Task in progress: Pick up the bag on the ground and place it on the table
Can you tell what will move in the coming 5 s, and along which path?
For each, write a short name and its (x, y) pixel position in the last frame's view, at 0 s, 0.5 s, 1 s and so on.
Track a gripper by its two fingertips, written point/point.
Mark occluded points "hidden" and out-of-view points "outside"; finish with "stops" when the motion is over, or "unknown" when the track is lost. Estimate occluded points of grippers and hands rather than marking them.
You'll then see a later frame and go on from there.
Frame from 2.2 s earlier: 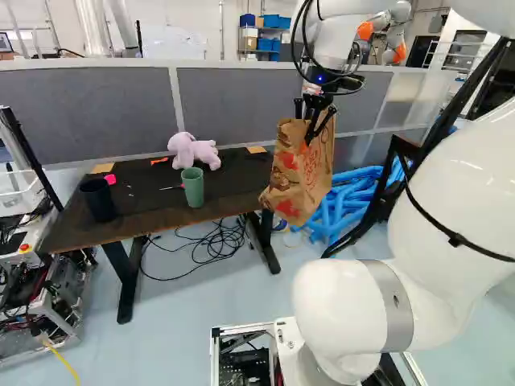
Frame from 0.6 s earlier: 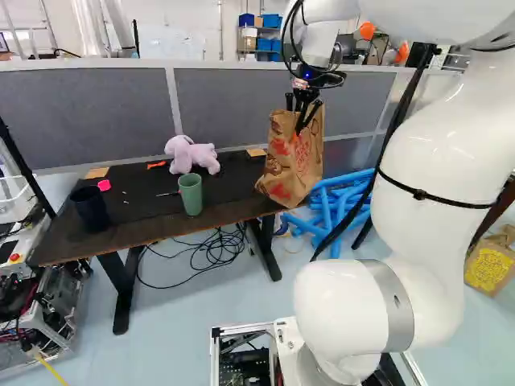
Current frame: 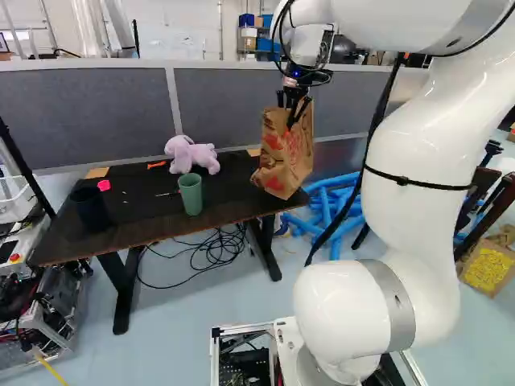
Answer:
brown paper bag with red print: (284, 150) (277, 146) (270, 142) (261, 148) (254, 156) (253, 161) stops
robot's right gripper: (284, 138)/(285, 138) (276, 134)/(277, 135) (268, 132)/(270, 132) (260, 137)/(261, 137) (252, 144)/(254, 144) (250, 151)/(252, 151) (246, 150)/(256, 152) (237, 145)/(266, 150) (237, 141)/(267, 146) (238, 135)/(269, 140) (239, 127)/(272, 132)

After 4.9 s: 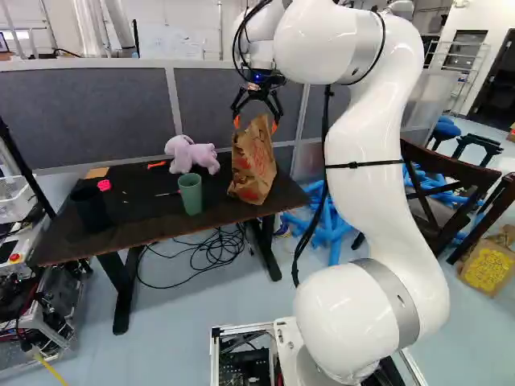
brown paper bag with red print: (253, 162) (253, 162) (253, 162) (252, 159) (252, 154) (252, 149) (252, 143) stops
robot's right gripper: (239, 129)/(272, 134) (239, 119)/(273, 125) stops

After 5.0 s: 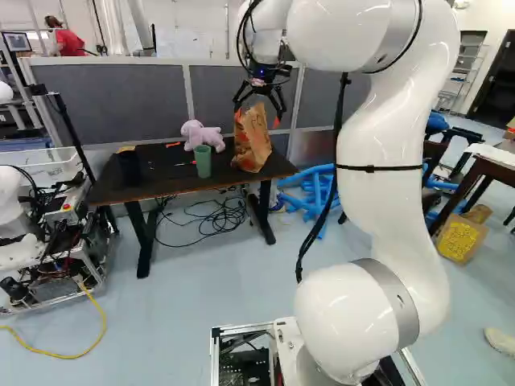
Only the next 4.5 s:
robot's right gripper: (241, 122)/(273, 129) (242, 126)/(274, 134) (245, 132)/(276, 140) (248, 139)/(279, 146) (253, 147)/(284, 153) (257, 155)/(289, 159) (261, 162)/(293, 164) (264, 168)/(297, 168) (265, 172)/(300, 171) (266, 173)/(301, 172)

